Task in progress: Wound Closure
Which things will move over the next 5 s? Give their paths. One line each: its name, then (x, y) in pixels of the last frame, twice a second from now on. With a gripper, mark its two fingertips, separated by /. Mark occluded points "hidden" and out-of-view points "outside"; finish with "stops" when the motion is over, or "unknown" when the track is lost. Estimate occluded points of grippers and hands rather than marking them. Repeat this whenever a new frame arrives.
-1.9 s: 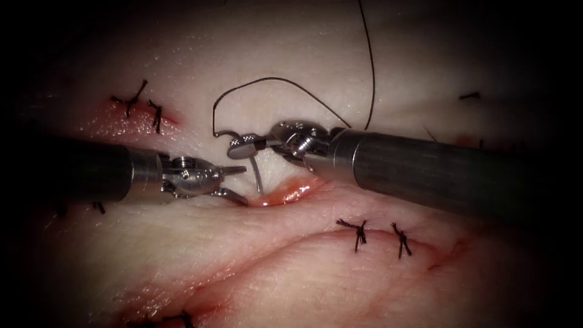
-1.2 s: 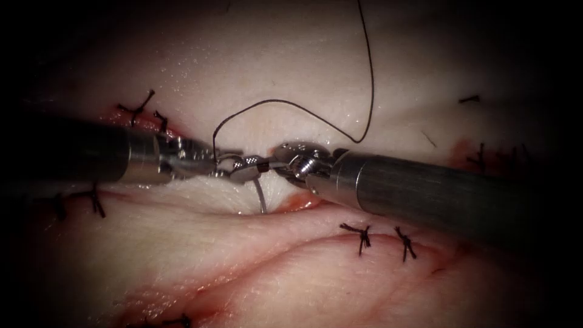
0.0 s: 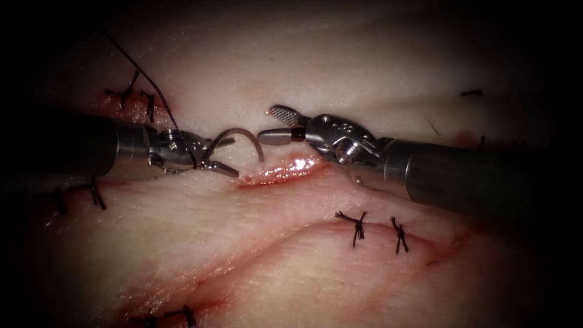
curved metal suture needle: (234, 137) (234, 132) (233, 127) (233, 123) (233, 122) (234, 123) (235, 123) (247, 118) (254, 135) (257, 140) (259, 135)
black suture thread: (156, 93) (159, 88) (162, 84) (158, 87) (151, 93) (159, 89) (159, 87) (187, 59) (240, 60) (259, 53) (265, 45)
left gripper: (234, 139)/(239, 174) (231, 140)/(238, 183) (229, 140)/(237, 192) (223, 129)/(236, 190) (226, 131)/(239, 189) (250, 179)/(250, 213) (240, 211)/(236, 243) (240, 210)/(236, 242) (239, 210)/(235, 241) (235, 208)/(231, 238) (239, 211)/(236, 238)
right gripper: (269, 109)/(258, 137) (286, 113)/(275, 144) (302, 116)/(291, 152) (328, 121)/(318, 160) (331, 122)/(322, 163) (281, 116)/(273, 155) (222, 99)/(221, 140) (223, 98)/(223, 112) (234, 109)/(233, 123) (242, 109)/(238, 121) (245, 106)/(242, 116)

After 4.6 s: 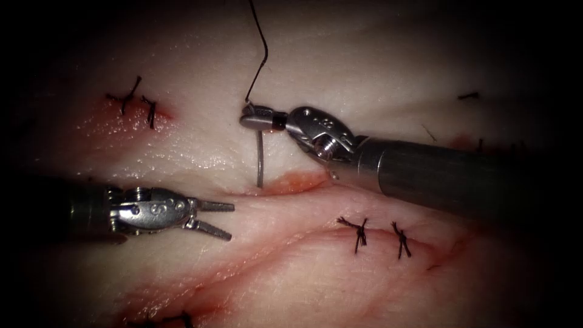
curved metal suture needle: (258, 141) (260, 133) (262, 125) (258, 136) (252, 149) (243, 114) (241, 101) (242, 100) (243, 99) (244, 97) (244, 110)
black suture thread: (263, 51) (265, 43) (267, 35) (264, 40) (249, 49) (217, 62) (210, 66) (210, 64) (210, 63) (210, 61) (215, 63)
left gripper: (234, 208)/(230, 238) (240, 211)/(237, 238) (246, 215)/(244, 238) (244, 221)/(244, 241) (239, 229)/(243, 245) (242, 217)/(241, 235) stops
right gripper: (243, 109)/(240, 120) (245, 105)/(242, 114) (247, 101)/(245, 109) (241, 114)/(239, 120) (233, 128)/(231, 133) (202, 219)/(200, 224) (218, 186)/(217, 190) (223, 145)/(222, 152) (222, 113)/(220, 123) (221, 81)/(218, 95) (221, 96)/(218, 107)

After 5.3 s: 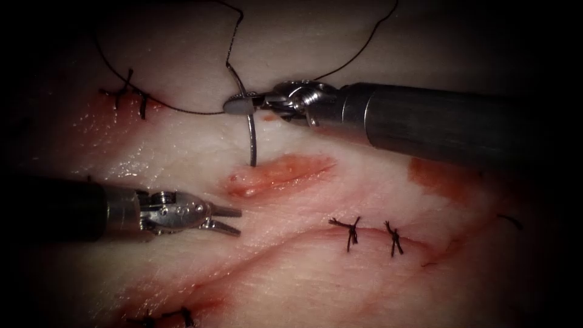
curved metal suture needle: (248, 112) (250, 118) (250, 125) (250, 131) (249, 138) (244, 147) (241, 155) (228, 196) (232, 192) (256, 149) (257, 140)
black suture thread: (223, 59) (228, 63) (228, 67) (227, 69) (226, 71) (223, 74) (220, 77) (219, 81) (210, 80) (223, 59) (227, 57)
left gripper: (242, 213)/(240, 233) (244, 215)/(242, 236) (244, 218)/(243, 239) (244, 222)/(243, 241) (241, 227)/(244, 243) (237, 232)/(243, 246) (234, 235)/(243, 248) (233, 235)/(240, 249) (246, 217)/(241, 235) (244, 201)/(243, 227) (248, 162)/(251, 213)
right gripper: (226, 101)/(223, 108) (228, 113)/(226, 118) (227, 122)/(226, 127) (227, 129)/(225, 134) (226, 137)/(224, 141) (220, 144)/(219, 149) (218, 151)/(216, 156) (206, 192)/(204, 197) (204, 159)/(203, 164) (277, 75)/(275, 79) (303, 60)/(300, 66)

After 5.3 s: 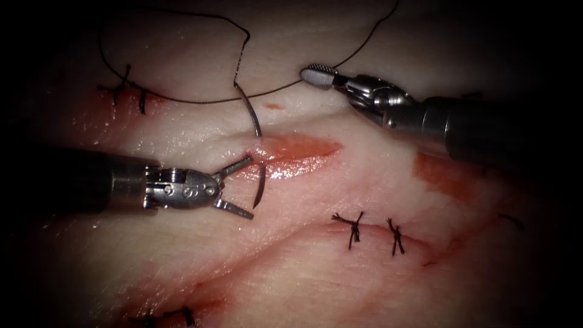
curved metal suture needle: (258, 143) (258, 144) (258, 138) (259, 132) (260, 140) (261, 151) (265, 128) (269, 105) (277, 101) (292, 127) (294, 133)
black suture thread: (227, 58) (228, 58) (231, 59) (234, 60) (237, 67) (240, 77) (249, 83) (259, 90) (266, 95) (270, 98) (271, 99)
left gripper: (251, 159)/(253, 217) (276, 156)/(277, 214) (275, 155)/(276, 194) (274, 155)/(276, 174) (272, 158)/(276, 173) (271, 162)/(276, 177) (272, 147)/(277, 165) (272, 132)/(278, 154) (281, 135)/(287, 157) (302, 166)/(306, 184) (308, 173)/(311, 191)
right gripper: (304, 67)/(300, 76) (306, 70)/(302, 77) (307, 73)/(303, 78) (307, 75)/(304, 80) (303, 83)/(300, 87) (297, 91)/(295, 95) (302, 99)/(300, 103) (306, 107)/(304, 111) (312, 109)/(310, 113) (320, 103)/(319, 108) (302, 109)/(301, 115)

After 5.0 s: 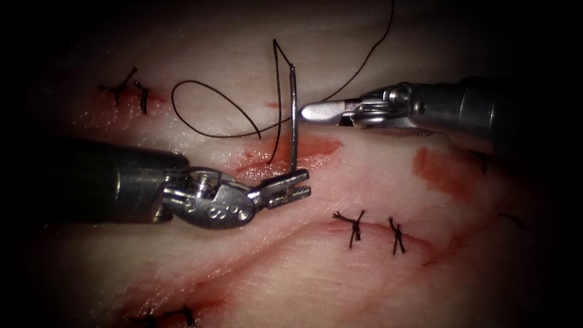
curved metal suture needle: (294, 133) (293, 135) (292, 135) (291, 136) (286, 140) (283, 139) (288, 149) (290, 159) (291, 158) (286, 162) (286, 163)
left gripper: (308, 173)/(311, 191) (308, 174)/(311, 191) (308, 174)/(310, 191) (307, 176)/(308, 193) (296, 157)/(305, 212) (282, 161)/(290, 227) (258, 171)/(261, 219) (266, 178)/(266, 185) (266, 161)/(269, 188) (262, 157)/(272, 182) (260, 150)/(270, 165)
right gripper: (302, 109)/(301, 115) (293, 115)/(292, 119) (287, 124)/(285, 129) (281, 133)/(279, 138) (273, 134)/(272, 139) (273, 122)/(271, 128) (278, 121)/(277, 129) (279, 120)/(279, 133) (278, 118)/(280, 130) (273, 123)/(275, 137) (273, 124)/(275, 137)

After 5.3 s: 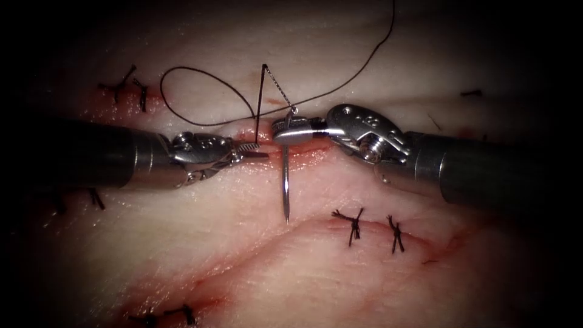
curved metal suture needle: (286, 164) (286, 164) (276, 148) (274, 131) (268, 128) (267, 134) (267, 133) stops
left gripper: (259, 146)/(269, 155) (258, 148)/(260, 151) (257, 152)/(261, 170) (258, 152)/(264, 176) (258, 152)/(265, 176) (256, 168)/(260, 181) (256, 190)/(258, 197) (261, 209)/(262, 214) (258, 211)/(260, 217) (254, 210)/(256, 216) (251, 209)/(252, 215)
right gripper: (273, 124)/(274, 138) (273, 124)/(274, 138) (264, 108)/(264, 120) (267, 93)/(264, 105) (261, 95)/(258, 107) (258, 103)/(256, 115) stops

